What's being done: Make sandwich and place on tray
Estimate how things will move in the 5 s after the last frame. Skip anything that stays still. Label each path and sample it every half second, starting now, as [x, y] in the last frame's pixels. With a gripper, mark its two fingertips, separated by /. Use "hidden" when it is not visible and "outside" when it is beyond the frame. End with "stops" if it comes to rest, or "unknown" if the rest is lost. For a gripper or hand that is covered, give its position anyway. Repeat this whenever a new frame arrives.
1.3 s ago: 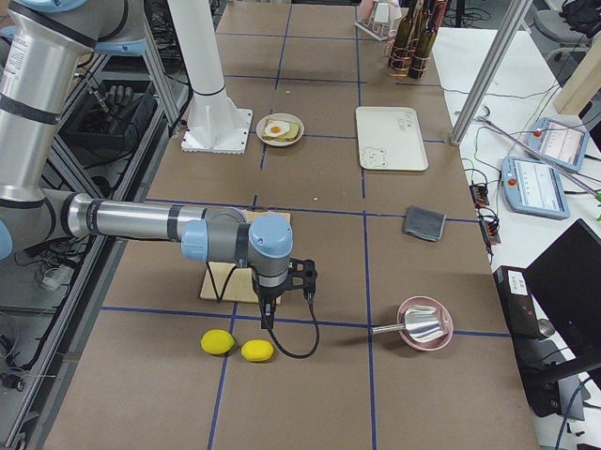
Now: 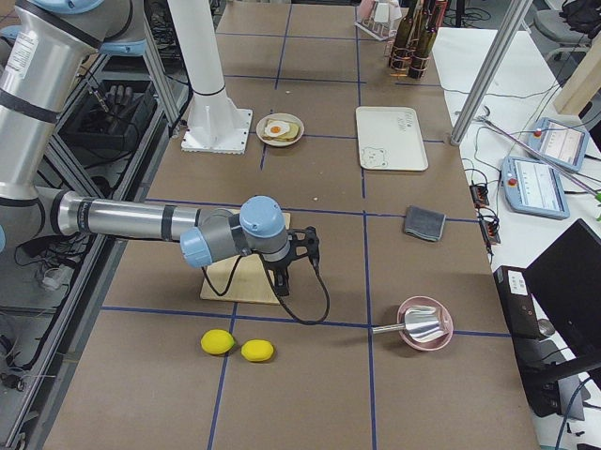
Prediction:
top bread slice: hidden hidden hidden [255, 244] [255, 236] [255, 228] [259, 210] [272, 166] [279, 133] [281, 124] [282, 122]
robot's right gripper: [283, 259]/[285, 289] [275, 234]/[274, 262] [268, 233]/[264, 260] [263, 234]/[259, 256] [260, 238]/[258, 252] [257, 246]/[256, 247] [253, 217]/[253, 218] [268, 174]/[268, 176] [279, 135]/[279, 137] [279, 123]/[279, 124] [281, 124]/[281, 125]

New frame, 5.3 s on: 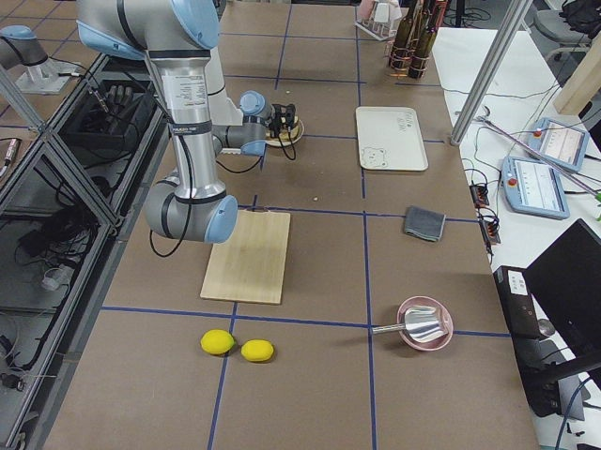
robot's left gripper: outside outside outside outside outside/[333, 4] [330, 30]/[321, 33] [307, 64]/[304, 65] [295, 100]/[295, 102] [290, 113]/[290, 116] [284, 117]/[284, 119] [283, 119]/[283, 119]
robot's right gripper: [282, 126]/[282, 128] [288, 120]/[286, 135] [313, 134]/[309, 154] [331, 182]/[332, 204] [315, 245]/[320, 272] [275, 299]/[278, 333] [273, 296]/[272, 331] stops

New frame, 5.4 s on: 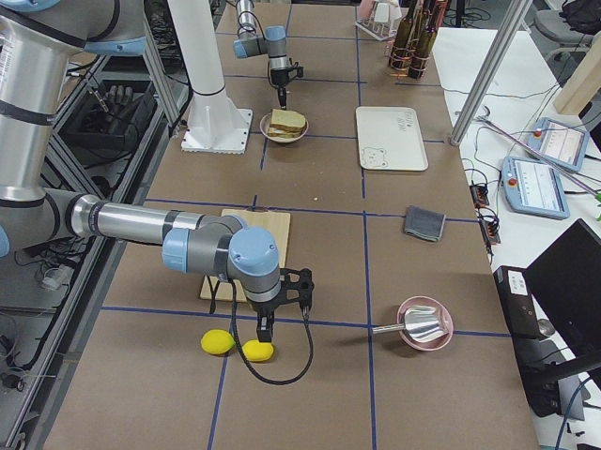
top bread slice: [287, 119] [321, 111] [359, 116] [392, 123] stops
round white plate: [284, 127] [317, 118] [354, 124] [387, 131] stops
bread slice with fried egg: [285, 127] [317, 119] [355, 125] [388, 132] stops
robot's left gripper: [287, 116]/[287, 116] [317, 106]/[317, 106] [362, 106]/[362, 107] [386, 114]/[386, 114] [388, 114]/[388, 116] [388, 90]/[385, 99] [369, 53]/[363, 62] [358, 13]/[349, 21] outside/[335, 5] outside outside

